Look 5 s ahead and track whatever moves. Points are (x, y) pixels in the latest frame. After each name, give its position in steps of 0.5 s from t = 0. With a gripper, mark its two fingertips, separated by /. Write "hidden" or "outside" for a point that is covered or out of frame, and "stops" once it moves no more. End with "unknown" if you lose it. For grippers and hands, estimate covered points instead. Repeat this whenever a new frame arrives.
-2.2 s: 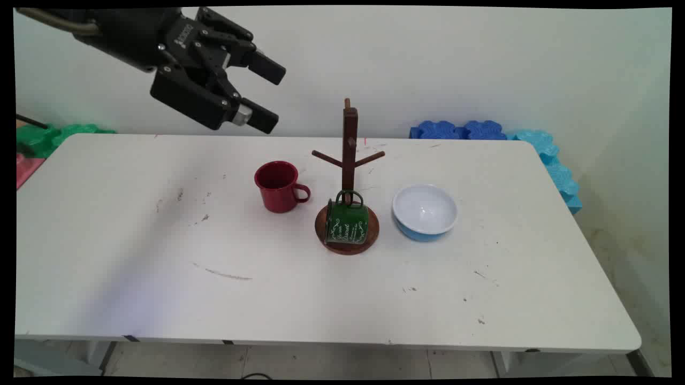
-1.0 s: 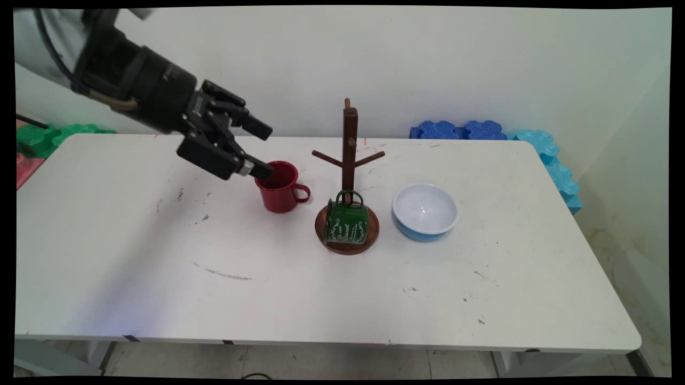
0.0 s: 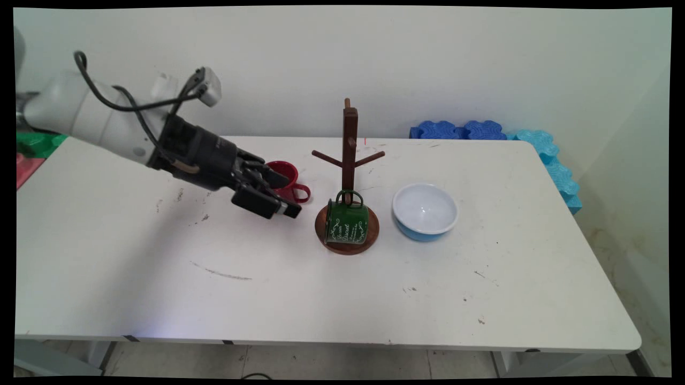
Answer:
robot gripper: (298, 212)/(288, 181) (313, 223)/(301, 198) (330, 232)/(315, 209) (344, 239)/(330, 217) (355, 244)/(343, 223) (363, 246)/(350, 225) (365, 240)/(356, 227) (365, 236)/(360, 229) (363, 238)/(359, 231) stops

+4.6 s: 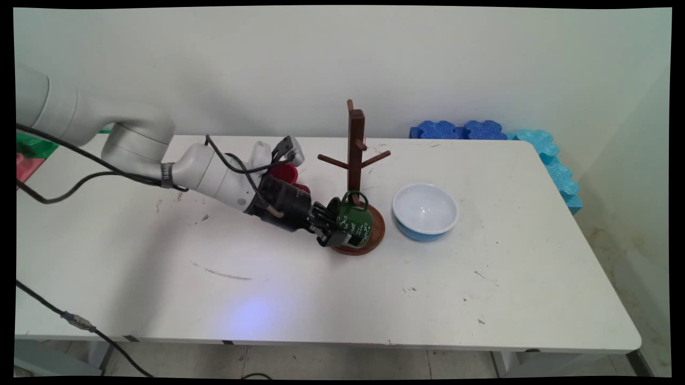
green patterned mug: (350, 218) (349, 217) (349, 219) (348, 221) (344, 224) (330, 224) (313, 221) (289, 214) (271, 210) (256, 210) (248, 212)
robot gripper: (361, 240)/(356, 232) (358, 240)/(354, 232) (355, 242)/(353, 234) (352, 245)/(351, 237) (346, 248)/(346, 241) (330, 249)/(331, 241) (312, 247)/(312, 239) (286, 239)/(287, 232) (267, 236)/(268, 229) (251, 235)/(252, 228) (244, 235)/(245, 228)

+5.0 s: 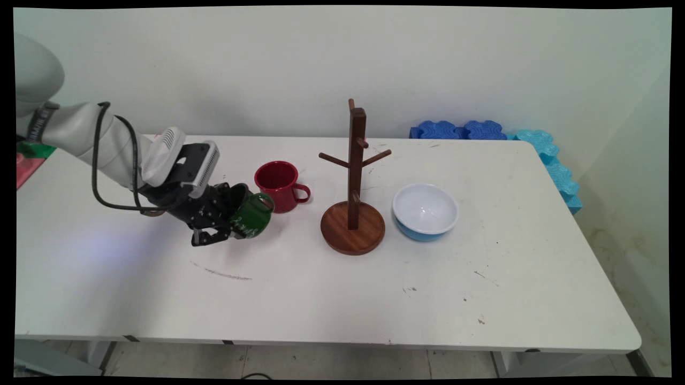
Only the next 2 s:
robot gripper: (244, 235)/(245, 228) (239, 235)/(241, 229) (235, 237)/(236, 231) (233, 238)/(234, 232) (229, 248)/(237, 220)

